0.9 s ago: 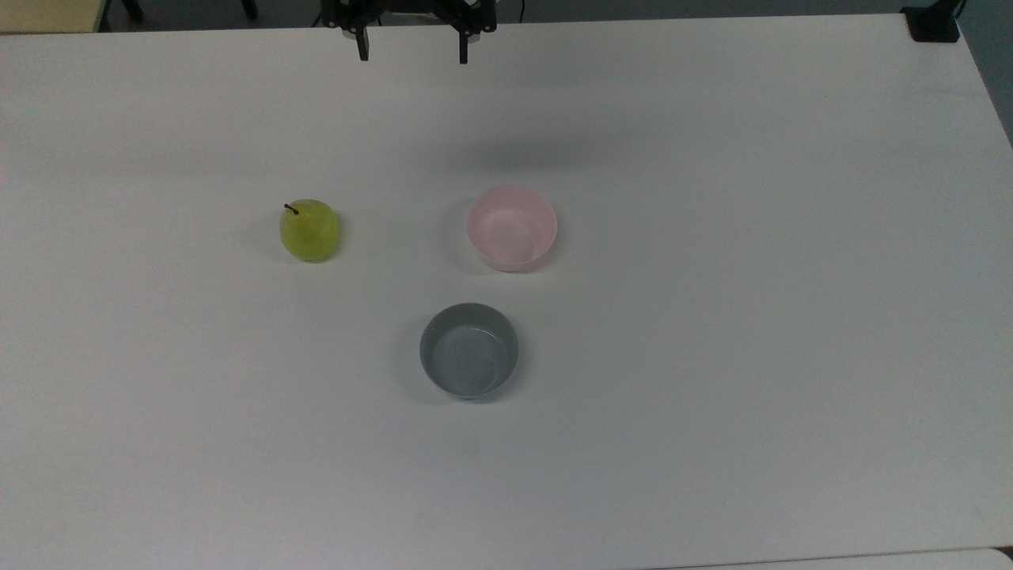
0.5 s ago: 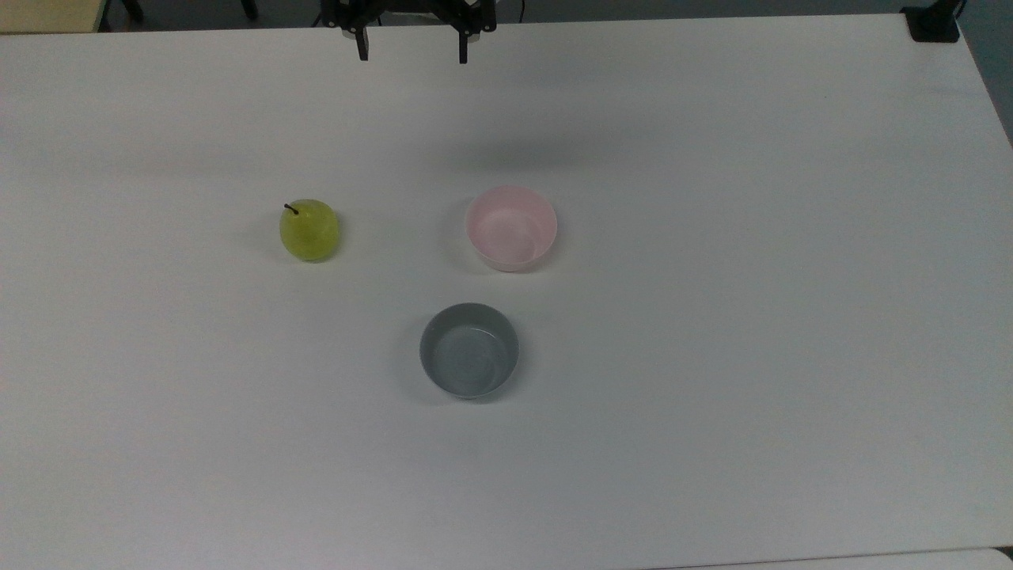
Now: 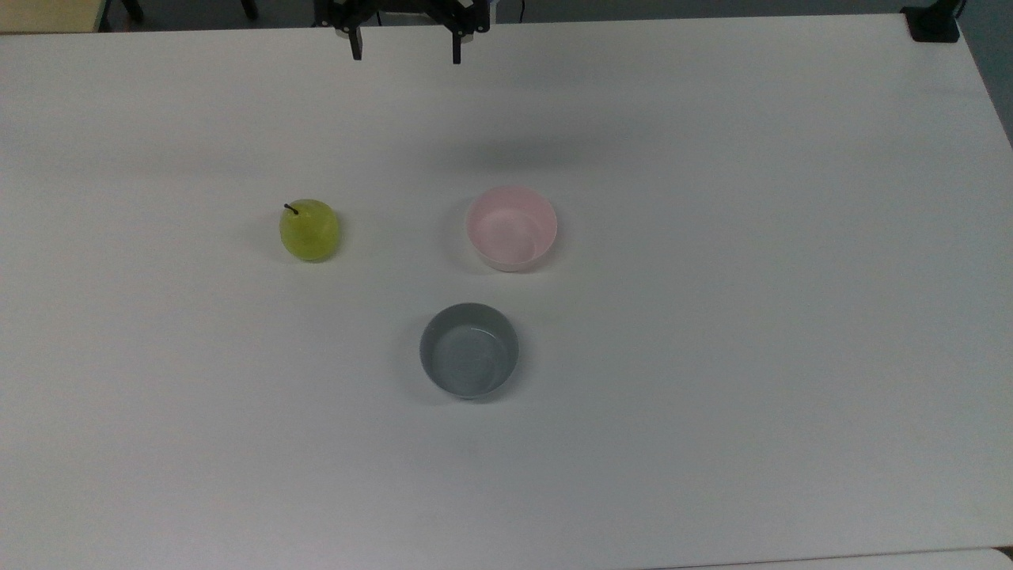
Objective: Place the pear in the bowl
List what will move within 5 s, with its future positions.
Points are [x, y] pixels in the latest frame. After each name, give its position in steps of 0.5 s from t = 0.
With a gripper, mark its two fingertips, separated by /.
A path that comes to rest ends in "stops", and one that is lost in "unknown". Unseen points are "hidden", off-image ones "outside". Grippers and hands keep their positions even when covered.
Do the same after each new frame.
green pear: [310, 231] [310, 231] [310, 231] [310, 231] [310, 231] [309, 231] [298, 208] [279, 171] [306, 149] [418, 155] [489, 161]
gripper: [366, 54]/[459, 60] [276, 53]/[370, 59] [223, 97]/[312, 99] [256, 167]/[332, 165] [264, 214]/[336, 211] [266, 222]/[330, 220] [271, 218]/[323, 216] [242, 163]/[302, 163] [252, 131]/[317, 131] [406, 153]/[465, 151] [462, 153]/[517, 148]

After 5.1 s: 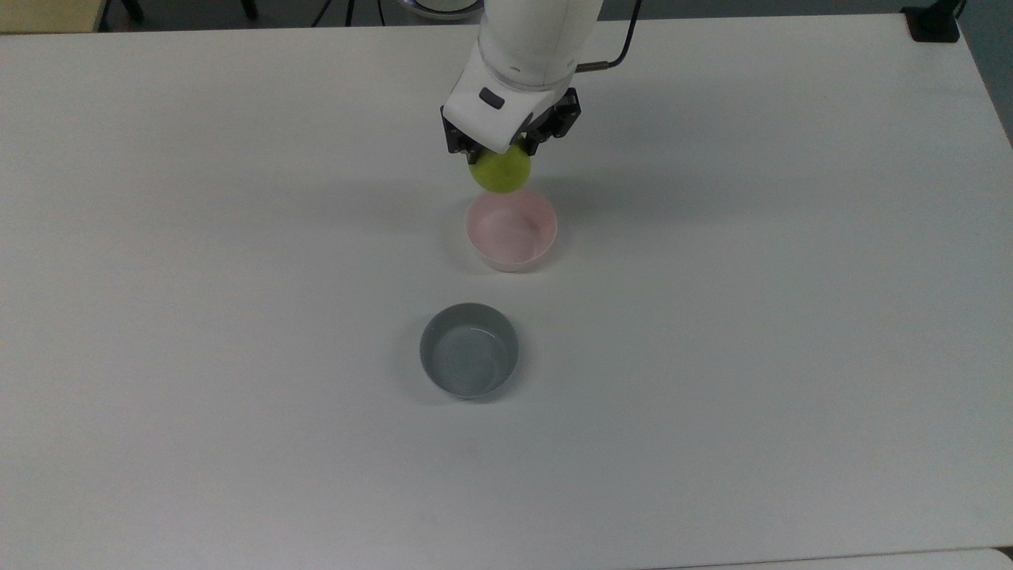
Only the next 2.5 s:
green pear: [500, 161] [508, 208] [508, 216] [509, 221] stops
gripper: [475, 159]/[529, 153] [483, 206]/[533, 198] [481, 215]/[530, 207] [475, 218]/[539, 207] [475, 217]/[543, 206] [413, 144]/[494, 142]

